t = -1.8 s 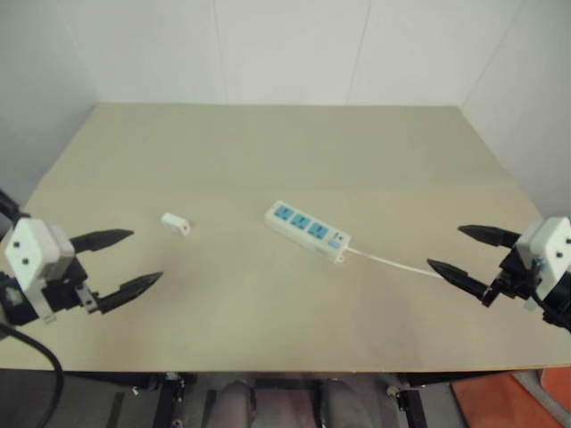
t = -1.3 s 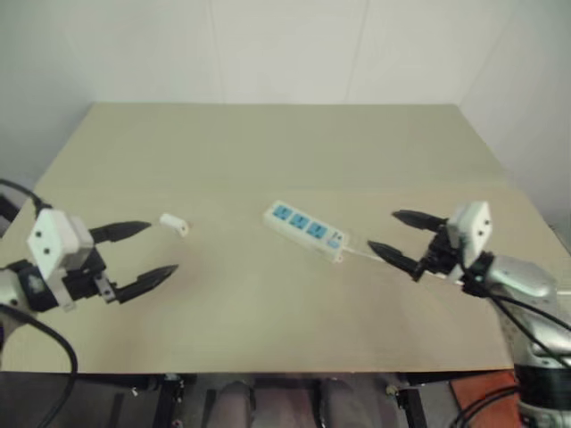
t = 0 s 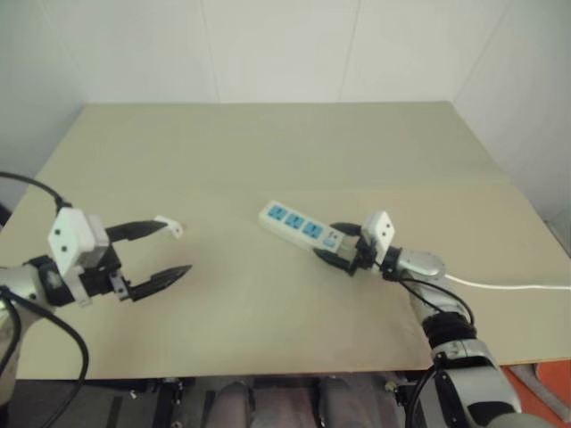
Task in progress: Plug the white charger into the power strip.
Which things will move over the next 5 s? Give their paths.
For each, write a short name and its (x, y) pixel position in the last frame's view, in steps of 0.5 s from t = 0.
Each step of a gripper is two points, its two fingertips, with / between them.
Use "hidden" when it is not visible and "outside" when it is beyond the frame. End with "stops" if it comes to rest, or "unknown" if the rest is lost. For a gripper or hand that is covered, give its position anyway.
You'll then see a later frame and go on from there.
white power strip with blue sockets: (302, 229) (299, 229) (298, 230) (297, 232) (281, 251) (269, 266) stops
white charger: (169, 226) (166, 228) (166, 228) (166, 228) (163, 229) (160, 230) (158, 230) (156, 230) (156, 230) (156, 230) (174, 222)
left gripper: (169, 224)/(193, 265) (167, 223)/(191, 265) (167, 223)/(191, 264) (167, 222)/(191, 264) (159, 218)/(179, 262) (152, 215)/(161, 256) (159, 212)/(151, 246) (165, 208)/(141, 236) (167, 215)/(141, 237) (168, 221)/(146, 245) (187, 216)/(170, 240)
right gripper: (329, 225)/(312, 249) (326, 225)/(310, 250) (325, 228)/(308, 252) (325, 230)/(307, 253) (312, 243)/(298, 271) (303, 253)/(290, 285) stops

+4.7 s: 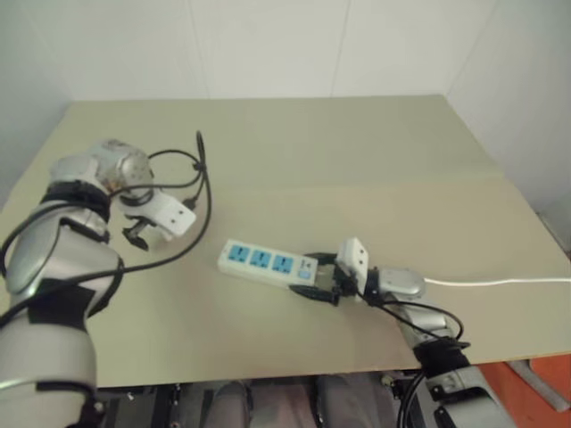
white power strip with blue sockets: (268, 265) (269, 265) (270, 265) (270, 266) (269, 267) (269, 273) (269, 279) (268, 285) stops
white charger: (156, 230) (186, 217) (216, 203) (260, 179) (291, 231) (286, 241) (281, 251) (279, 262) (279, 276) (280, 281) (282, 283)
left gripper: (170, 224)/(149, 250) (199, 211)/(185, 233) (228, 198)/(220, 217) (272, 169)/(271, 185) (302, 215)/(302, 230) (297, 226)/(297, 241) (293, 238)/(291, 251) (292, 250)/(289, 264) (292, 263)/(289, 278) (293, 269)/(290, 284) (296, 271)/(293, 286)
right gripper: (302, 255)/(288, 286) (302, 256)/(289, 287) (303, 257)/(289, 287) (303, 258)/(290, 288) (303, 258)/(290, 289) (303, 261)/(291, 294) (302, 265)/(293, 299) (301, 268)/(294, 304) stops

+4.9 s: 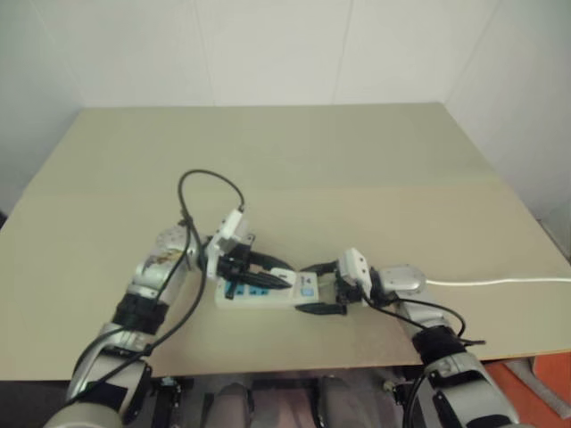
left gripper: (295, 271)/(293, 286) (297, 271)/(295, 285) (297, 270)/(294, 284) (294, 273)/(293, 288) (293, 275)/(292, 290) (292, 275)/(291, 291) (292, 274)/(291, 290) (294, 275)/(293, 291) (291, 273)/(290, 297) (284, 269)/(283, 306) (245, 246)/(243, 288)

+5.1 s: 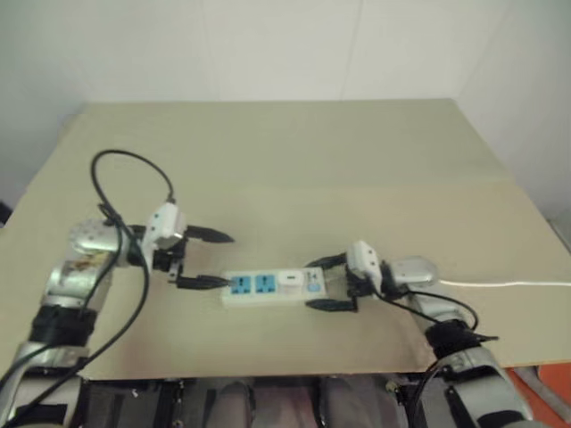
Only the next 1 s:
left gripper: (236, 241)/(234, 283) (174, 243)/(176, 288) (163, 256)/(167, 302)
right gripper: (304, 266)/(304, 303) (380, 246)/(373, 283) (401, 246)/(390, 281)

